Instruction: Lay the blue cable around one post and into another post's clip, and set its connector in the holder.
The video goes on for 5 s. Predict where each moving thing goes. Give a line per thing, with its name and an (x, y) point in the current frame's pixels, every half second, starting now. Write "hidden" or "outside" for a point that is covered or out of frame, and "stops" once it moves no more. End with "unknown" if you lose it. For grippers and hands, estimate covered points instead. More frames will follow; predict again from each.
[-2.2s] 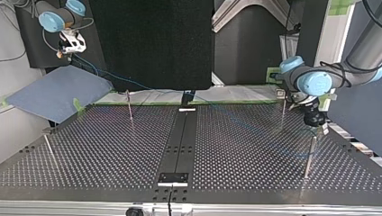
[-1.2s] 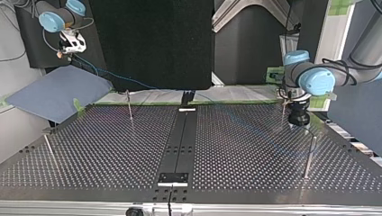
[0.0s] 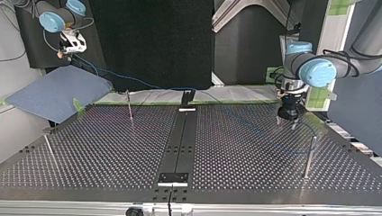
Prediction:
blue cable: (221, 103) (221, 103) (221, 103) (221, 103) (221, 103) (221, 102) (222, 102) (225, 100) (229, 97) (232, 95) (232, 95)
robot's left gripper: (286, 125) (302, 125) (299, 124) (301, 122) (301, 117) (318, 113) (337, 120) (348, 130) (335, 127) (320, 114) (317, 103)
robot's right gripper: (65, 54) (65, 54) (65, 54) (65, 54) (65, 54) (67, 55) (68, 55) (73, 61) (83, 68) (87, 69) (88, 70)

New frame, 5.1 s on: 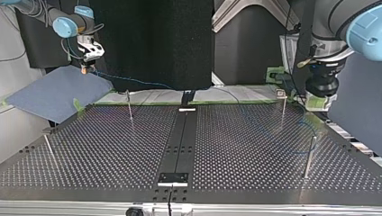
blue cable: (232, 95) (232, 95) (232, 95) (232, 95) (232, 95) (232, 95) (232, 95) (233, 96) (234, 96) (237, 97) (241, 98)
robot's left gripper: (319, 101) (322, 100) (321, 100) (322, 102) (319, 113) (311, 113) (309, 124) (311, 134) (325, 137) (337, 138) (352, 149)

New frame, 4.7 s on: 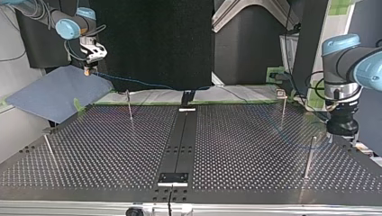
blue cable: (239, 97) (242, 98) (240, 103) (238, 107) (235, 109) (232, 110) stops
robot's left gripper: (343, 143) (357, 154) (360, 166) (353, 179) (355, 192) (342, 180) (327, 163) (317, 159) (309, 151) (312, 150) (310, 147)

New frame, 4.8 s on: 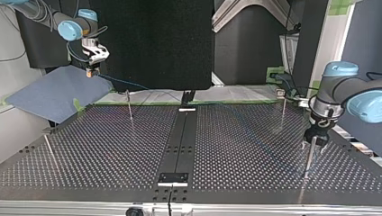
robot's left gripper: (312, 149) (308, 145) (306, 147) (310, 149) (312, 144) (313, 140) (316, 134) (349, 136) (362, 147) (354, 155) (341, 139)

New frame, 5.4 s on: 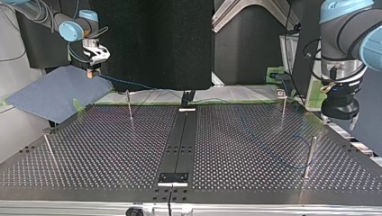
robot's left gripper: (339, 124) (341, 122) (340, 135) (330, 139) (331, 139) (334, 132) (332, 127) (331, 127) (335, 130) (321, 124) (282, 111)

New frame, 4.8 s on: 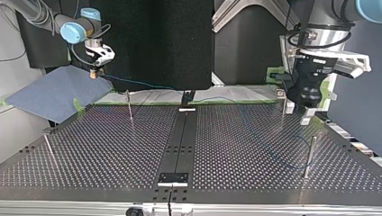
robot's left gripper: (297, 117) (267, 105) (246, 90) (222, 69) (208, 46) (191, 32) (184, 40) (179, 59) (177, 78) (178, 86) (186, 82)
robot's right gripper: (97, 74) (102, 75) (106, 78) (106, 79) (109, 79) (110, 79) (111, 80) stops

